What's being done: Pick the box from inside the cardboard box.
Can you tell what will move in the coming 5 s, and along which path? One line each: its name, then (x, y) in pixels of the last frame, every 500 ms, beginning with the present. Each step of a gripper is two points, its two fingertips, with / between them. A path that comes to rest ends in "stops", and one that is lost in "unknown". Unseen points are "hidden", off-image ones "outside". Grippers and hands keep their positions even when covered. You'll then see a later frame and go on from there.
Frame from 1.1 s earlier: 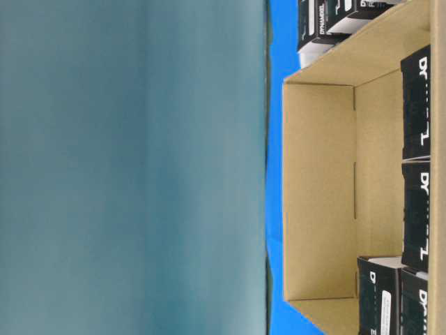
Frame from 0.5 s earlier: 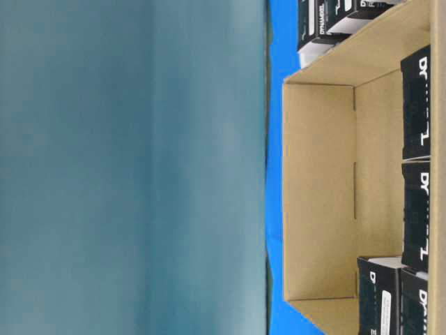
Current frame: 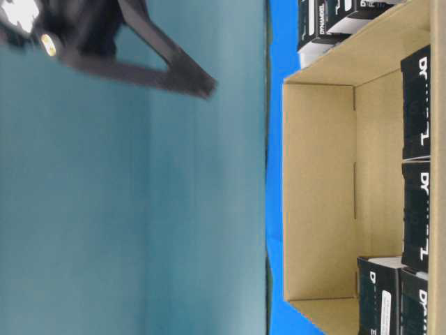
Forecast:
black and white Dynamixel box: (385, 299) (385, 299) (385, 299) (385, 299) (385, 299) (385, 299) (382, 298) (374, 295) stops
black robot gripper: (213, 89)/(207, 93) (255, 160)/(248, 159) (268, 225)/(258, 219) (307, 271)/(293, 259) (366, 305)/(349, 289) (393, 321)/(370, 300) (390, 321)/(367, 299) (369, 314)/(349, 296) (354, 322)/(337, 303) (378, 318)/(358, 301) (418, 314)/(391, 295)

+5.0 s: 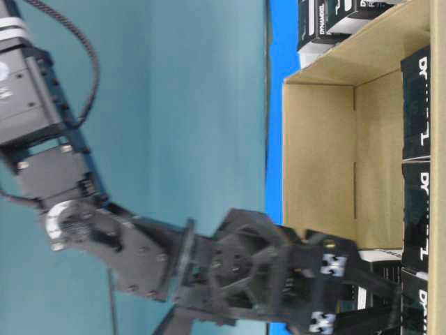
black and white Dynamixel box: (372, 295) (311, 267) (250, 240) (193, 179) (164, 23) hidden hidden hidden hidden hidden hidden
black robot gripper: (420, 313)/(393, 295) (349, 281)/(328, 266) (277, 248)/(264, 237) (211, 178)/(204, 175) (176, 6)/(171, 20) outside outside outside outside outside outside

